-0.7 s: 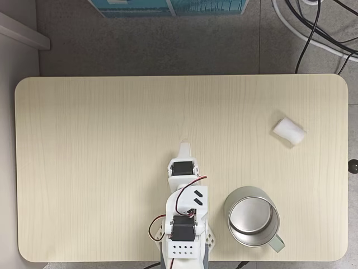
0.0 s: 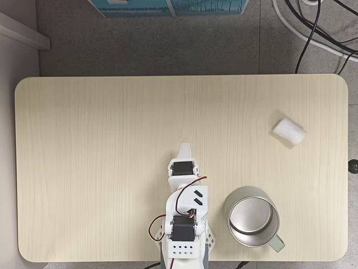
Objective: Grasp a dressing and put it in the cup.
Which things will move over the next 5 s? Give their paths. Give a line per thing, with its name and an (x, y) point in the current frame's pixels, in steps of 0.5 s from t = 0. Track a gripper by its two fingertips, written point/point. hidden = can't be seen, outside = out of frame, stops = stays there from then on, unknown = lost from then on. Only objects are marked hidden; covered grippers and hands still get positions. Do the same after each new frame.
white gauze dressing roll: (289, 131) (289, 131) (289, 131) (289, 131) (289, 132) (290, 135) (289, 145) (272, 169) (255, 199) (255, 216) (256, 220)
white robot gripper: (185, 142)/(185, 139) (226, 133)/(220, 139) (266, 124)/(256, 140) (291, 120)/(278, 140) (292, 124)/(281, 140) (294, 129)/(284, 142) (293, 138)/(284, 152) (276, 163)/(268, 176) (258, 192)/(252, 206) (256, 210)/(252, 224) (258, 213)/(254, 229)

